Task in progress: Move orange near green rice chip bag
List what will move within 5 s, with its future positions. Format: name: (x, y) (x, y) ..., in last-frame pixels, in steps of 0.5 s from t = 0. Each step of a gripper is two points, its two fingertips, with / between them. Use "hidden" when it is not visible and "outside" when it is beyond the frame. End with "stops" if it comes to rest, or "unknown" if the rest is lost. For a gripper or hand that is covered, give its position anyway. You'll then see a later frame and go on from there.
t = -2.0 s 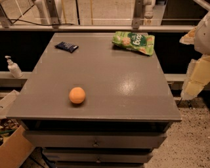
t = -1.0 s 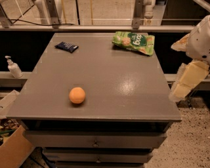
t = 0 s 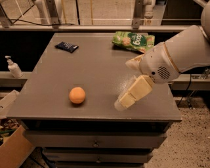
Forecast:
robot gripper: (118, 107)/(127, 64) (117, 109)/(127, 64) (117, 111)/(126, 65) (111, 112)/(120, 68) (104, 113)/(114, 70) (98, 113)/(109, 72) (94, 110)/(105, 73) (91, 109)/(103, 75) (86, 110)/(99, 76) (81, 112)/(94, 76) (76, 109)/(86, 82)

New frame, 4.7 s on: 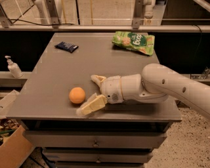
orange: (77, 95) (77, 95) (77, 97) (82, 94) (87, 88) (93, 82) (106, 66) (114, 54) (107, 63) (107, 67) (116, 66)
robot gripper: (79, 113)/(92, 77) (74, 108)/(83, 84) (73, 105)/(79, 89) (78, 102)/(84, 86) (83, 96)/(90, 80) (88, 89)/(95, 73) (102, 72)/(109, 59) (110, 61)/(117, 48) (103, 69)/(110, 56) (103, 73)/(111, 61) (112, 71)/(120, 60)

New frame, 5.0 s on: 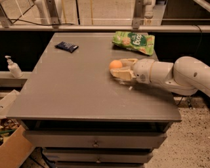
orange: (116, 66) (123, 62) (127, 58) (131, 54) (134, 50) (137, 50) (138, 50) stops
robot gripper: (112, 71)/(120, 60) (118, 66)/(127, 56) (123, 62)/(131, 53) (126, 58)/(134, 49) (129, 54)/(138, 46) (132, 54)/(141, 45) (133, 54)/(142, 46) (133, 54)/(142, 46) (133, 54)/(142, 45) (131, 59)/(150, 43) (132, 61)/(155, 41)

